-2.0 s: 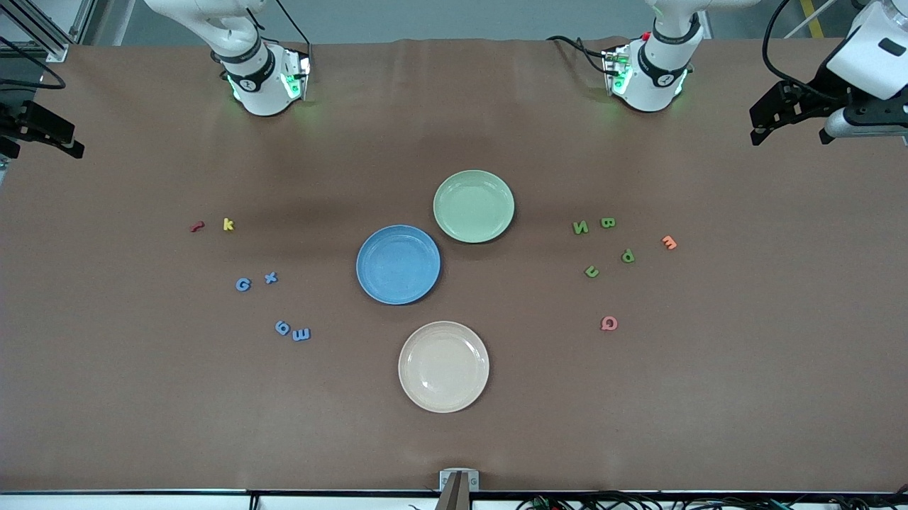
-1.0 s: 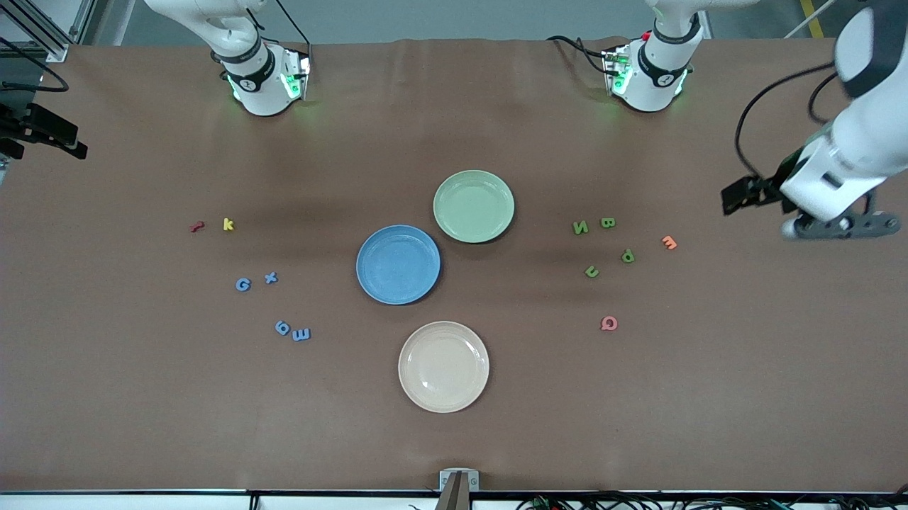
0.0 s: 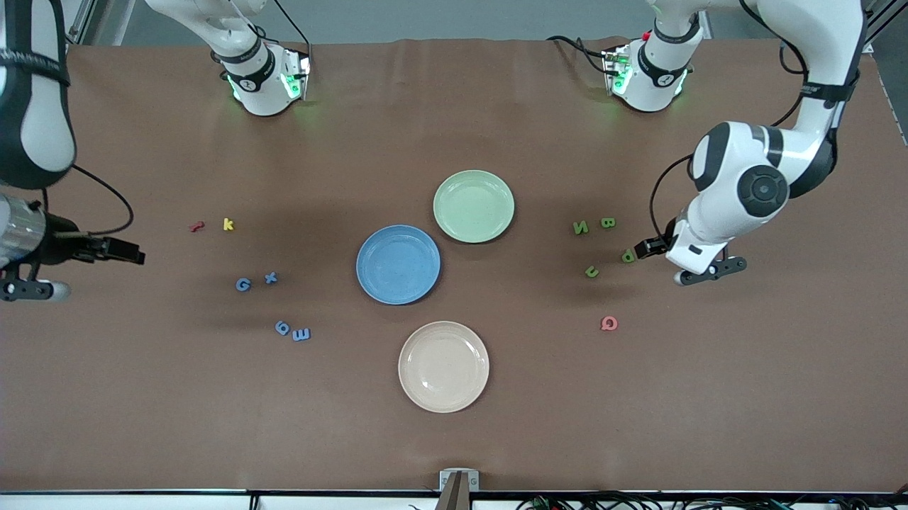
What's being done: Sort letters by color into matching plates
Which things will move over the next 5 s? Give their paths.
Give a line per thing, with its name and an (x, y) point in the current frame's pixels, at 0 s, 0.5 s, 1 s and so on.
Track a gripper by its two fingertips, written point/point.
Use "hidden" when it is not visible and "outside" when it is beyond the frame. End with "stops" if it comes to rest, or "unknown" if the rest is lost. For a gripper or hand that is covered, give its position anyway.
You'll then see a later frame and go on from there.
robot's left gripper: (642, 256)/(675, 247) (628, 261)/(655, 252) (621, 264)/(644, 255) (619, 262)/(640, 254) (618, 261)/(637, 255) (621, 261)/(631, 258) (610, 259)/(620, 256) (550, 231)/(561, 228) (486, 202)/(496, 198) (476, 193)/(486, 189) (475, 212)/(505, 199)
robot's right gripper: (96, 258)/(142, 259) (156, 290)/(189, 292) (198, 301)/(225, 302) (216, 292)/(243, 294) (224, 288)/(250, 291) (226, 286)/(251, 289) (235, 286)/(249, 288) (239, 283)/(251, 284) (281, 277)/(294, 281) (356, 266)/(367, 273) (380, 273)/(393, 281)

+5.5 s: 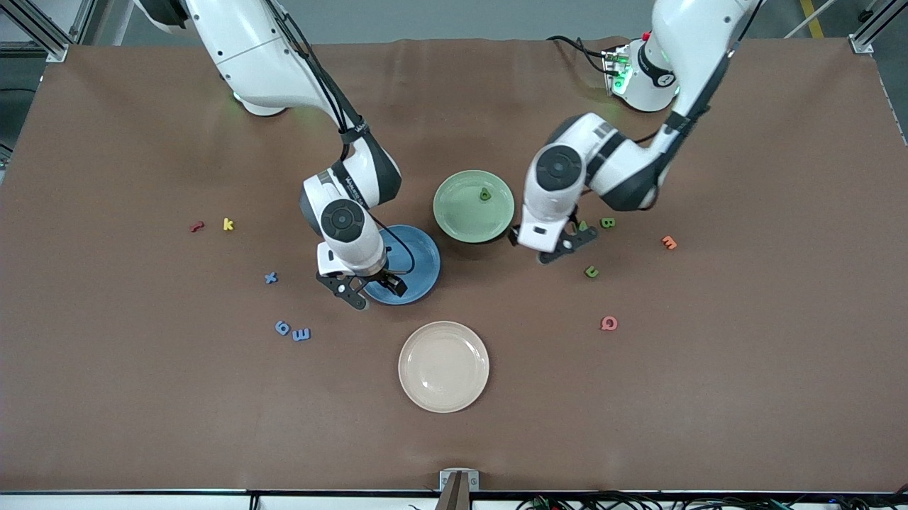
robot's left gripper: (524, 242)/(558, 224) (576, 275)/(606, 252) (578, 286)/(604, 261) (580, 281)/(601, 260) (581, 278)/(598, 260) (587, 280)/(602, 264) (588, 277)/(597, 268) (589, 277)/(596, 270) (553, 260)/(562, 253) (495, 218)/(503, 212) (481, 210)/(494, 201)
robot's right gripper: (367, 270)/(396, 290) (295, 288)/(331, 301) (251, 292)/(284, 297) (249, 284)/(282, 286) (252, 282)/(284, 279) (259, 281)/(281, 278) (267, 280)/(277, 279) (275, 273)/(286, 273) (344, 267)/(355, 270) (393, 272)/(403, 277) (407, 274)/(416, 279)

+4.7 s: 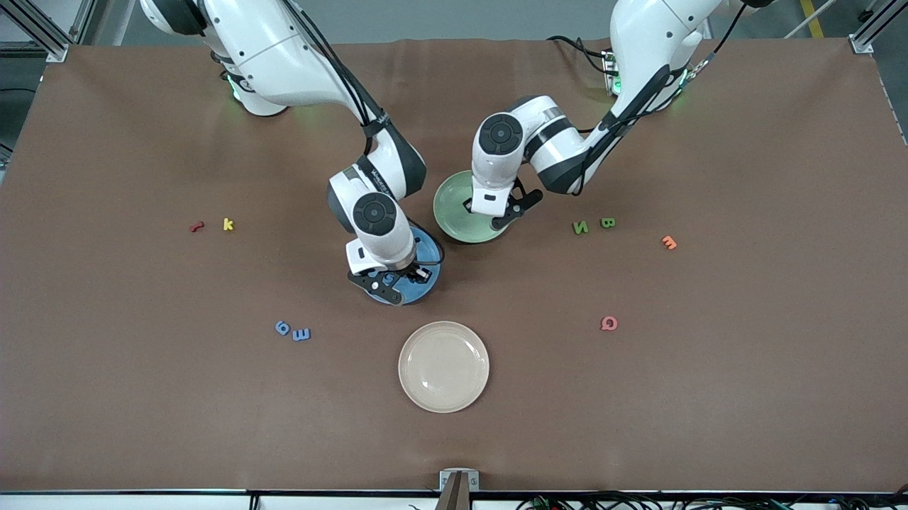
robot's left gripper: (483, 208)/(492, 202) (479, 218)/(502, 202) (521, 246)/(551, 224) (554, 245)/(586, 234) (553, 237)/(586, 233) (555, 236)/(588, 233) (559, 239)/(590, 236) (564, 235)/(592, 233) stops
robot's right gripper: (405, 273)/(414, 278) (403, 273)/(418, 281) (383, 277)/(416, 292) (321, 304)/(358, 314) (282, 327)/(314, 331) (280, 334)/(313, 332) (283, 338)/(311, 335) (286, 338)/(311, 335) stops

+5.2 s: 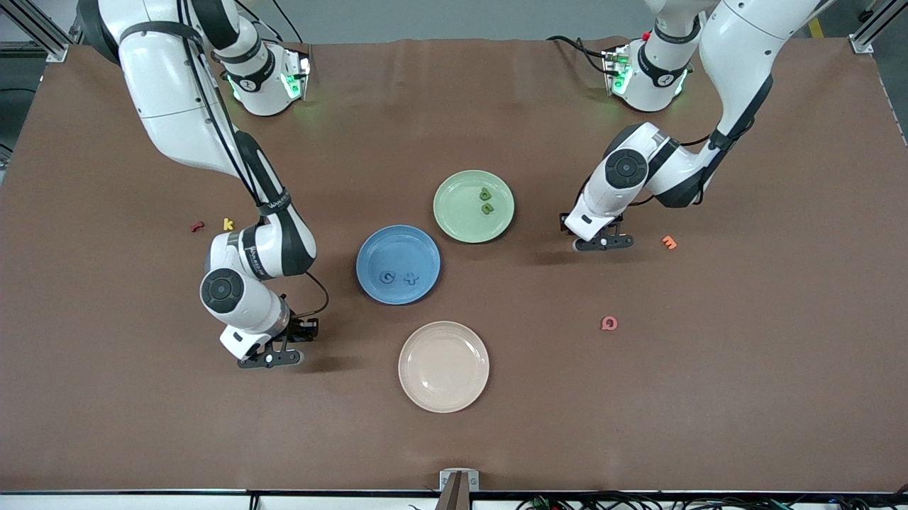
robot's left gripper: (570, 231)/(594, 229) (569, 230)/(592, 229) (571, 231)/(586, 229) (572, 231)/(585, 230) (571, 233)/(583, 232) (532, 226)/(545, 224) (473, 204)/(485, 201) (458, 213)/(484, 203) (503, 243)/(536, 226) (550, 251)/(586, 238) (589, 242)/(627, 238)
robot's right gripper: (293, 339)/(311, 337) (297, 335)/(313, 336) (342, 294)/(357, 299) (388, 259)/(403, 266) (395, 244)/(420, 256) (350, 265)/(387, 276) (281, 314)/(319, 320) (251, 333)/(284, 334) (255, 335)/(286, 336) (263, 331)/(292, 331) (272, 332)/(286, 332)

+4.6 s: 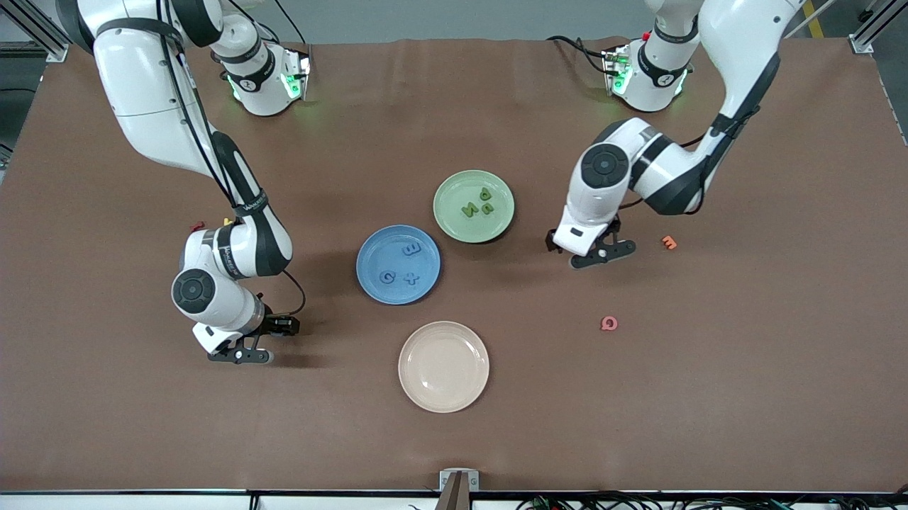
robot's left gripper: (559, 250)/(596, 239) (594, 239)/(632, 236) (593, 231)/(629, 232) (601, 227)/(629, 228) (601, 223)/(625, 225) (601, 222)/(624, 224) (599, 221)/(620, 223) (603, 222)/(616, 224) (600, 232)/(613, 233) (559, 227)/(573, 226) (502, 209)/(516, 207)
robot's right gripper: (264, 331)/(292, 332) (272, 332)/(286, 332) (285, 314)/(299, 316) (347, 280)/(361, 284) (370, 258)/(383, 264) (357, 252)/(391, 266) (298, 271)/(336, 280) (210, 267)/(254, 272) (115, 243)/(166, 246) (49, 231)/(105, 238) (67, 222)/(122, 227)

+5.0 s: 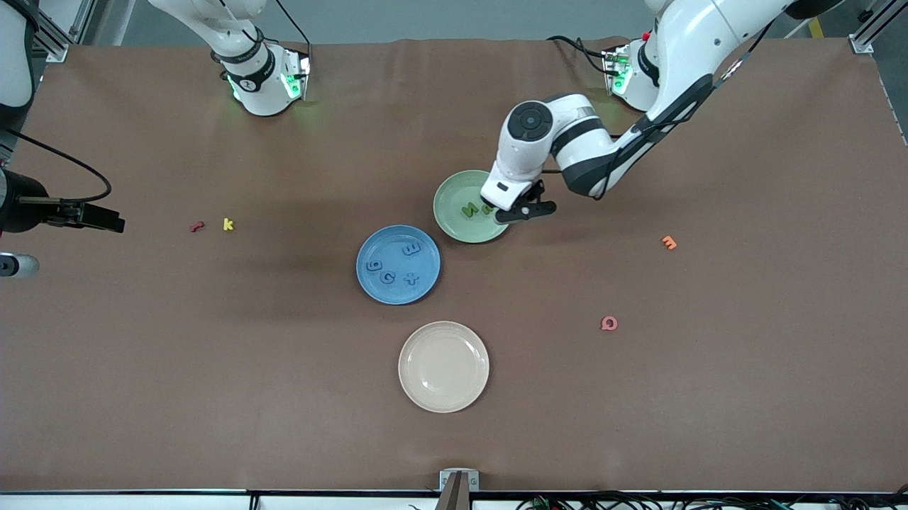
robot's left gripper: (500, 208)/(513, 206) (472, 209)/(489, 204) (466, 225)/(500, 213) (493, 251)/(531, 236) (512, 268)/(551, 250) (535, 274)/(577, 259) (625, 260)/(674, 248) (704, 208)/(759, 202) (715, 168)/(772, 164) (748, 162)/(806, 155) (751, 159)/(810, 152)
robot's right gripper: (67, 221)/(122, 226) (63, 205)/(118, 210) (63, 193)/(119, 195) (39, 170)/(98, 173) (18, 148)/(79, 152) (21, 148)/(82, 152) (31, 148)/(89, 150) stops

